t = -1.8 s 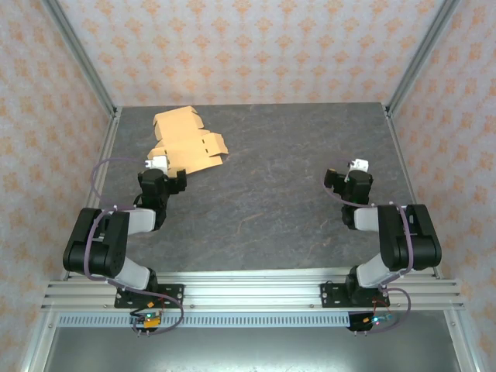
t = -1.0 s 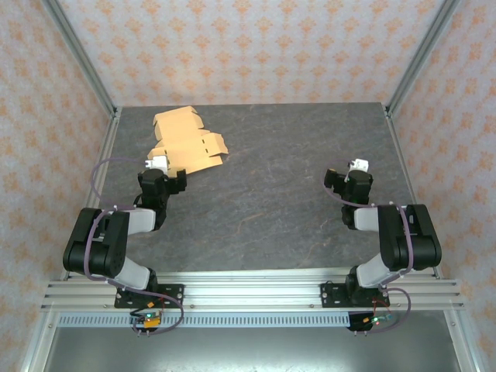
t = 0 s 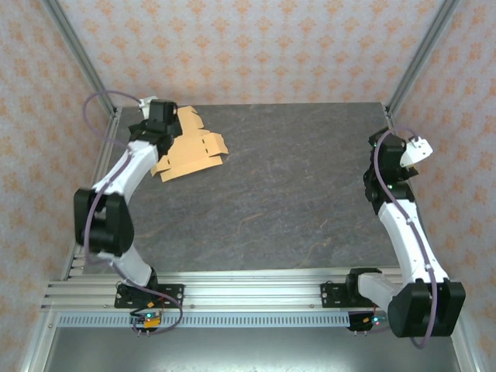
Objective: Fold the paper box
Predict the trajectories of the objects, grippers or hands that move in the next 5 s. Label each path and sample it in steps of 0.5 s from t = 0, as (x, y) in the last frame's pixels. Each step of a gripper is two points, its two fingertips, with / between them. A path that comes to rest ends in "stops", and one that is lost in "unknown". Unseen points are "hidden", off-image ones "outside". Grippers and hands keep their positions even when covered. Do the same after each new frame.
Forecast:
tan cardboard box: (185, 146) (185, 146) (221, 159) (256, 173) (291, 187) (274, 183) (257, 178) (250, 178) (244, 183) (240, 187) (237, 191)
robot's left gripper: (140, 131)/(168, 123) (158, 154)/(183, 149) (189, 164)/(209, 158) (262, 197)/(286, 191) (249, 169)/(273, 159) (239, 174)/(264, 171) (201, 172)/(227, 166) (199, 191)/(223, 182) (196, 191)/(221, 182) (200, 195)/(223, 184) (204, 200)/(225, 186)
robot's right gripper: (390, 134)/(408, 161) (375, 156)/(392, 181) (365, 159)/(382, 183) (339, 159)/(354, 182) (322, 185)/(331, 211) (317, 175)/(330, 196) (261, 177)/(279, 191) (270, 168)/(288, 174) (257, 191)/(272, 195) (247, 201)/(253, 203) (244, 203)/(249, 206)

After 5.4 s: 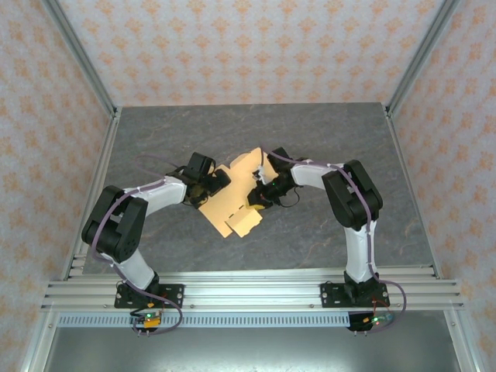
tan cardboard box: (237, 192) (268, 153) (268, 150) (246, 169) (246, 169) (244, 173) (243, 178) (246, 186) (251, 183) (262, 174) (268, 174)
robot's left gripper: (206, 198)/(225, 183) (195, 160)/(213, 142) (166, 172)/(181, 150) (168, 174)/(184, 152) (187, 168)/(207, 154) (190, 168)/(210, 155) (187, 170)/(208, 163) (203, 174)/(212, 172) (209, 173)/(210, 173) (220, 164)/(221, 164) (230, 168)/(232, 169)
robot's right gripper: (247, 207)/(248, 208) (262, 181)/(262, 181) (260, 172)/(263, 168) (258, 189)/(279, 176) (286, 155)/(304, 159) (273, 154)/(280, 156) (274, 157)/(274, 157) (276, 165)/(276, 165) (284, 157)/(299, 159) (285, 135)/(295, 159) (268, 125)/(274, 147)

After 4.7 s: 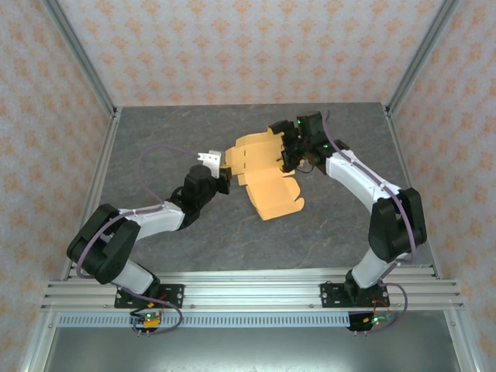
tan cardboard box: (266, 172) (268, 176) (266, 177) (271, 175) (271, 174) (273, 175) (277, 177) stops
robot's left gripper: (227, 166)/(228, 166) (228, 169)/(230, 169) (225, 171)/(228, 171) (203, 161)/(220, 162) (213, 184)/(230, 189) (223, 180)/(237, 186) (231, 180)/(245, 185) (229, 181)/(246, 187) (239, 183)/(254, 189) (244, 178)/(254, 181) (243, 175)/(253, 178)
robot's right gripper: (270, 132)/(278, 159) (266, 132)/(270, 152) (266, 143)/(267, 145) (264, 150)/(264, 150) (256, 152)/(256, 152) (257, 151)/(257, 151) (259, 159)/(259, 159) (262, 160)/(262, 160) (263, 158)/(263, 158) stops

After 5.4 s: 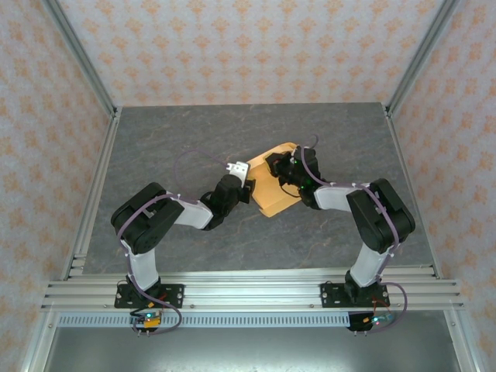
tan cardboard box: (277, 178) (269, 187) (264, 195) (266, 201) (266, 204) (264, 204) (263, 204) (262, 204) (262, 202) (263, 197) (258, 196)
robot's left gripper: (242, 175)/(251, 178) (244, 175)/(246, 175) (245, 175)/(246, 175) (250, 179)/(251, 180) (252, 181)/(253, 181) (248, 179)/(253, 182) (248, 180)/(252, 182) (252, 180)/(253, 181) (253, 179)/(254, 179) (251, 178)/(252, 178) (237, 176)/(238, 176)
robot's right gripper: (265, 159)/(265, 159) (263, 161)/(264, 164) (268, 162)/(273, 176) (282, 143)/(299, 152) (260, 173)/(277, 177) (256, 173)/(269, 177) (257, 175)/(268, 179) (256, 174)/(268, 181) (257, 173)/(266, 179) (262, 167)/(275, 175) (304, 160)/(321, 165)

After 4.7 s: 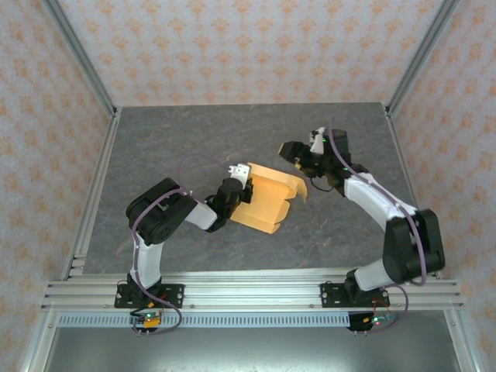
tan cardboard box: (263, 195) (254, 196) (248, 194) (247, 192) (247, 191) (250, 192) (252, 194) (251, 190) (249, 185) (248, 187) (246, 189)
robot's left gripper: (247, 177)/(247, 177) (233, 178)/(234, 178) (232, 176)/(233, 177) (232, 176)/(232, 177) (230, 176)/(231, 176) (229, 180)/(230, 180) (230, 180)/(231, 180) (227, 179)/(228, 179) (222, 171)/(223, 171) (226, 169)/(227, 170) (234, 170)/(235, 170)
robot's right gripper: (280, 152)/(293, 162) (305, 167)/(321, 168) (287, 180)/(297, 176) (270, 181)/(278, 177) (259, 178)/(269, 171) (264, 172)/(272, 169) (274, 167)/(277, 167) (268, 166)/(275, 166) (271, 165)/(287, 165) (272, 170)/(287, 159) (270, 190)/(280, 176)

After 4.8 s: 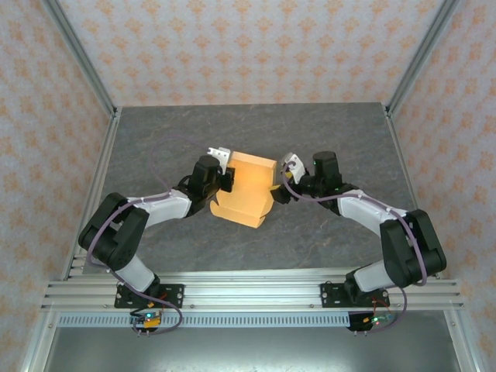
tan cardboard box: (246, 189) (247, 190) (247, 191) (246, 190) (244, 189) (245, 188) (246, 191) (247, 192) (249, 189) (255, 198) (261, 207)
robot's left gripper: (230, 168)/(231, 168) (235, 167)/(235, 167) (235, 167)/(236, 167) (237, 166)/(238, 166) (240, 164)/(240, 164) (239, 163)/(240, 163) (238, 165)/(239, 166) (238, 169)/(239, 169) (237, 166)/(238, 166) (245, 173)/(246, 173) (260, 185)/(261, 185)
robot's right gripper: (270, 189)/(281, 173) (271, 190)/(281, 174) (272, 192)/(281, 177) (268, 188)/(274, 177) (267, 195)/(272, 184) (267, 190)/(272, 182) (267, 191)/(276, 177) (270, 183)/(274, 175) (267, 182)/(278, 170) (271, 178)/(284, 168) (266, 164)/(280, 157)

